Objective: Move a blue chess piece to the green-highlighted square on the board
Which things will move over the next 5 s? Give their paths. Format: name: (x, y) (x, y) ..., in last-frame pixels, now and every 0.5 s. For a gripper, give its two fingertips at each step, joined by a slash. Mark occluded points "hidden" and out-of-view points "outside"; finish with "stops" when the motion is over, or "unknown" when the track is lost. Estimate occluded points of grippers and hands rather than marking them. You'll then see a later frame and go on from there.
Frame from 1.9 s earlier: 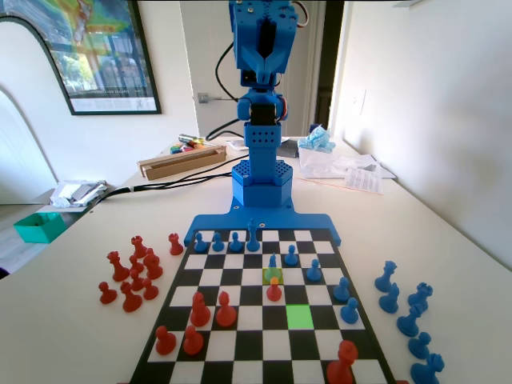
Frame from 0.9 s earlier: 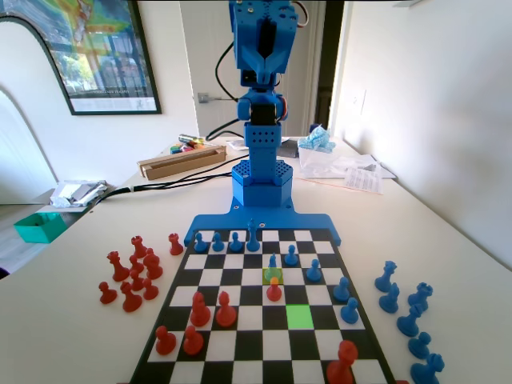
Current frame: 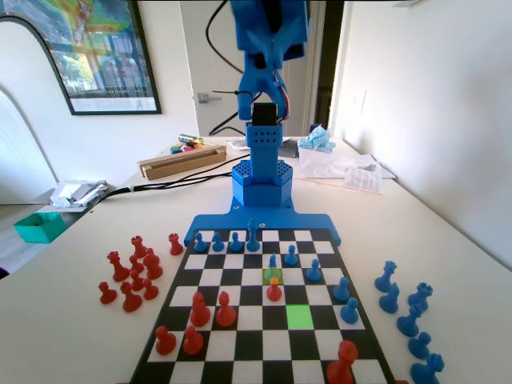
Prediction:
gripper: (267, 100)/(267, 100) (271, 169)/(271, 169) (272, 213)/(289, 217) (275, 242)/(293, 245) (273, 261)/(290, 264) (272, 266)/(288, 269) (271, 267)/(287, 270) (266, 272)/(281, 275) (267, 278)/(282, 281) (267, 279)/(276, 281) (267, 279)/(274, 280)

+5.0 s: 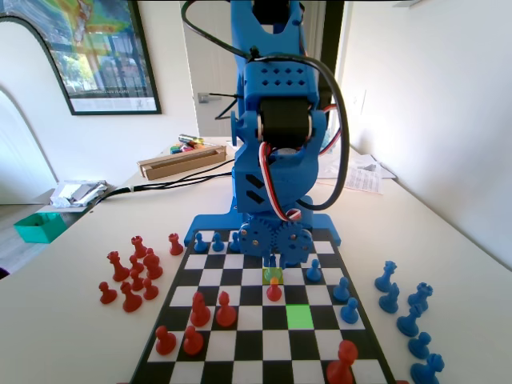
blue chess piece: (273, 270) (273, 270) (275, 266) (285, 266) (294, 289) (298, 305) (300, 310) stops
gripper: (267, 279)/(274, 280) (264, 282)/(266, 282) (270, 276)/(271, 276) (276, 277)/(278, 277) (288, 302)/(291, 303) (288, 321)/(290, 321) (293, 324)/(296, 325) (286, 319)/(309, 324) (274, 296)/(288, 299) (254, 122)/(254, 122) (251, 83)/(251, 83)

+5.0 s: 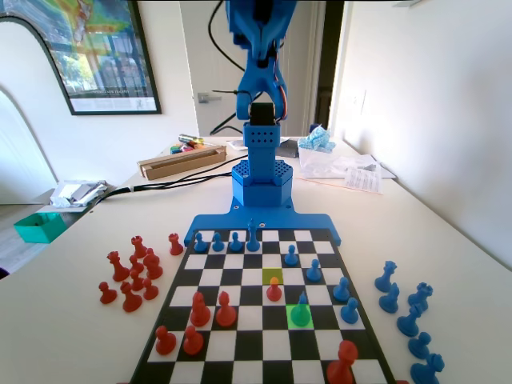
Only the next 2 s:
gripper: (251, 83)/(251, 83) (254, 113)/(254, 113) (255, 98)/(255, 98) stops

